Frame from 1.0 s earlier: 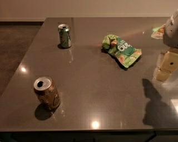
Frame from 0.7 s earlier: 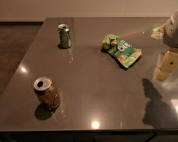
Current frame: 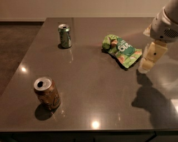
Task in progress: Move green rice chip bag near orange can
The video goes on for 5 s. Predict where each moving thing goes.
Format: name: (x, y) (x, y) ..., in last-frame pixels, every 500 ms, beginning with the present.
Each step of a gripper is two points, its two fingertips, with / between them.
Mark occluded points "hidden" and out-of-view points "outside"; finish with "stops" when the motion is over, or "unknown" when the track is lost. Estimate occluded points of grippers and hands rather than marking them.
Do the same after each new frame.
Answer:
green rice chip bag: (122, 51) (122, 51) (122, 51) (122, 51) (122, 51) (122, 51) (118, 51) (113, 52) (105, 52) (93, 56) (80, 59)
robot gripper: (142, 72)/(144, 33) (129, 57)/(140, 29) (121, 53)/(134, 28) (115, 52)/(129, 29) (113, 53)/(126, 32) (112, 53)/(121, 39) (112, 51)/(115, 45) (110, 51)/(111, 47) (103, 52)/(105, 47) (91, 55)/(93, 51) (80, 59)/(81, 53)

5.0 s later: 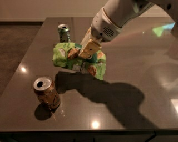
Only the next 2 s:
green rice chip bag: (80, 59) (74, 64) (73, 68) (75, 73) (76, 78)
robot gripper: (80, 59)/(81, 53) (74, 63)/(75, 57) (72, 68)/(73, 54) (73, 72)/(73, 47) (74, 77)/(73, 40)

